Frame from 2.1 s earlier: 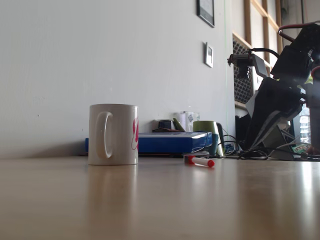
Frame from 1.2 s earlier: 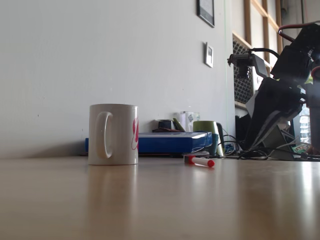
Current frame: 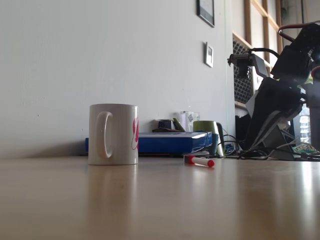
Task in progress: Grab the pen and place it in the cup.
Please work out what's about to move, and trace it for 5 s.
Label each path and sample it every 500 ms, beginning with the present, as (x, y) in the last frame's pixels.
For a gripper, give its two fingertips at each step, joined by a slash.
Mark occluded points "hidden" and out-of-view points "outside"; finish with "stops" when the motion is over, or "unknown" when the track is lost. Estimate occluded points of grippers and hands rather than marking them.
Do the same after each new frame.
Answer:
gripper: (231, 139)/(231, 139) (231, 139)/(231, 139) (232, 138)/(232, 138) (207, 124)/(207, 124) (183, 118)/(188, 131) (178, 148)/(185, 163) (191, 159)/(202, 172) (183, 166)/(195, 176) (189, 168)/(200, 177) (187, 167)/(195, 176) (189, 172)/(196, 178)

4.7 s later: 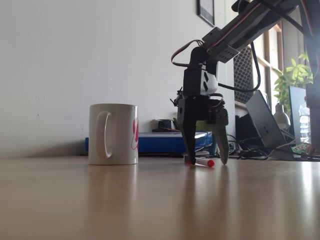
red and white marker pen: (199, 161) (199, 161) (197, 154) (191, 136) (179, 108) (159, 66) (144, 45) (137, 55) (129, 64) (124, 74) (120, 83)
gripper: (189, 169)/(197, 177) (189, 172)/(196, 178) (189, 172)/(190, 173) (188, 168)/(188, 169) (177, 102)/(177, 103) (159, 54)/(159, 57) (139, 47)/(139, 50) (125, 44)/(124, 47) (124, 61)/(123, 64) (127, 70)/(127, 73) (123, 84)/(123, 87)

